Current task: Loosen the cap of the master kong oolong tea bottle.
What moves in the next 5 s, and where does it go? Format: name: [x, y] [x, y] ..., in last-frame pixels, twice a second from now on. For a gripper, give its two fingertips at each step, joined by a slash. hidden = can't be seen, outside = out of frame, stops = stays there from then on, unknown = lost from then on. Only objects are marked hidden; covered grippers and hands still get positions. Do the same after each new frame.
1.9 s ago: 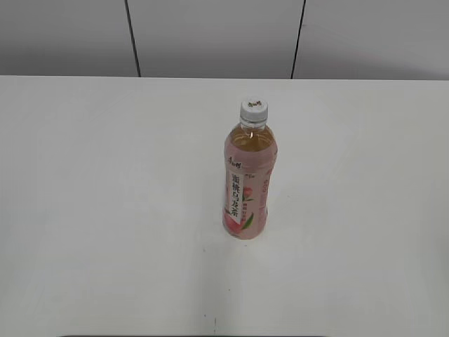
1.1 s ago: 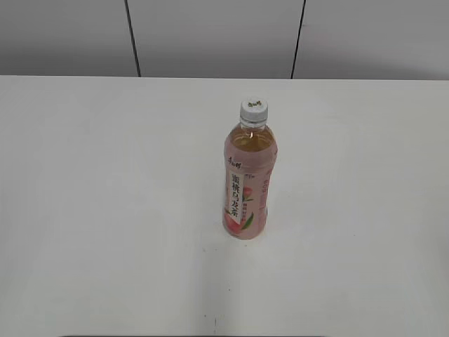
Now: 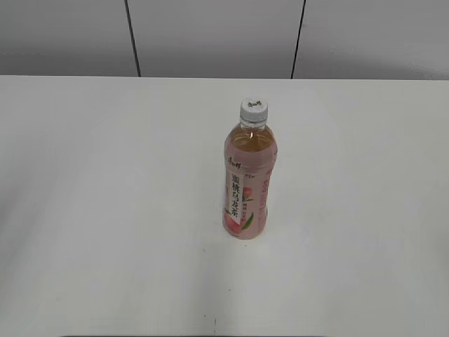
robot's left gripper: outside outside [67, 116]/[85, 122] [156, 159]/[174, 175] [184, 193]/[207, 223] [200, 164]/[224, 192] [224, 146]/[246, 175] [240, 159]/[263, 187] [241, 157]/[264, 182] [249, 150]/[271, 176] [253, 157]/[268, 175]

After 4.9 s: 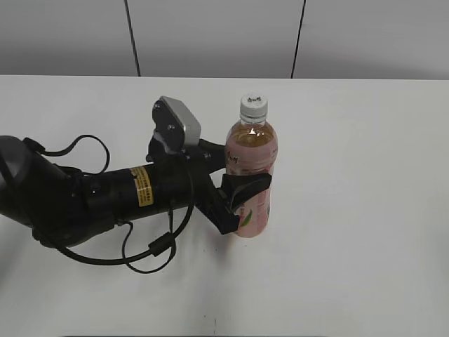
pink oolong tea bottle: [250, 173] [251, 174] [251, 174] [245, 161] [239, 148] [216, 168] [216, 177] stops
white bottle cap: [254, 105] [253, 105] [253, 105] [246, 90] [240, 74] [219, 94] [216, 107] [215, 112] stops
robot's left gripper: [253, 157]/[268, 175] [254, 156]/[270, 174] [254, 157]/[269, 174] [255, 157]/[270, 175] [254, 157]/[268, 178] [218, 154]/[232, 173] [221, 164]/[234, 183] stops
robot's right gripper: outside outside outside outside outside outside outside [379, 119]/[411, 109] [226, 73]/[264, 61] [201, 104]/[239, 92] [206, 112]/[229, 106]

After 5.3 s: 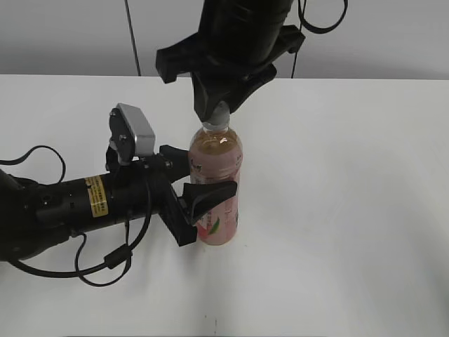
robot's right gripper: [207, 113]/[226, 106] [214, 119]/[214, 101] [217, 119]/[212, 99] [202, 123]/[213, 90] [189, 106]/[232, 97] [193, 113]/[231, 106] [201, 112]/[226, 106] [205, 112]/[225, 105] [215, 117]/[214, 98] [217, 118]/[212, 97] [200, 121]/[219, 90]

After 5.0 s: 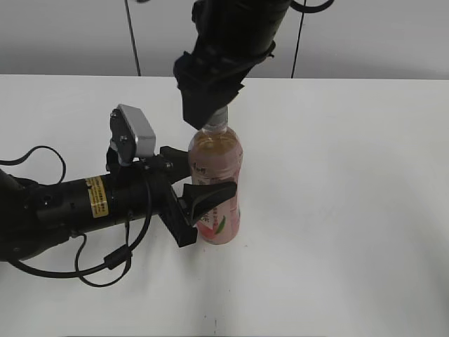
white bottle cap: [214, 112] [215, 112] [215, 112] [214, 112] [213, 110] [224, 95] [295, 71] [348, 172] [374, 235] [361, 240] [356, 242]
robot's left gripper: [221, 164]/[234, 183] [221, 164]/[234, 183] [221, 164]/[234, 183] [221, 164]/[234, 183] [221, 164]/[234, 182] [221, 164]/[234, 183] [225, 170]/[236, 191] [226, 172]/[237, 193] stops
robot's right gripper: [197, 118]/[221, 90] [185, 110]/[231, 105] [206, 111]/[228, 108] [211, 118]/[217, 101] [218, 118]/[211, 99] [215, 97]/[214, 77] [296, 65]/[314, 57] [373, 209]/[392, 202] [359, 239]/[376, 233] [348, 245]/[375, 237] [340, 250]/[376, 239]

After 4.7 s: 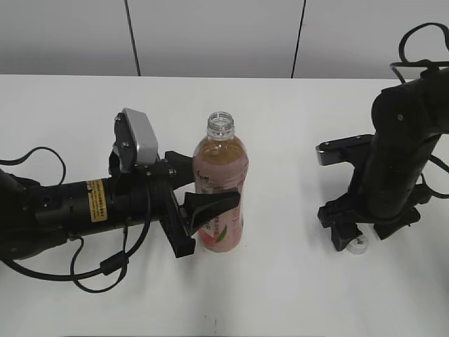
robot's left gripper: [227, 173]/[238, 194] [226, 172]/[239, 197] [200, 175]/[215, 200] [187, 184]/[201, 215] [94, 153]/[119, 170] [37, 124]/[69, 129] outside outside outside stops
robot's right gripper: [341, 247]/[377, 237] [342, 242]/[379, 231] [348, 222]/[386, 212] [352, 212]/[390, 201] [352, 211]/[390, 200] [355, 208]/[394, 196] outside outside outside stops

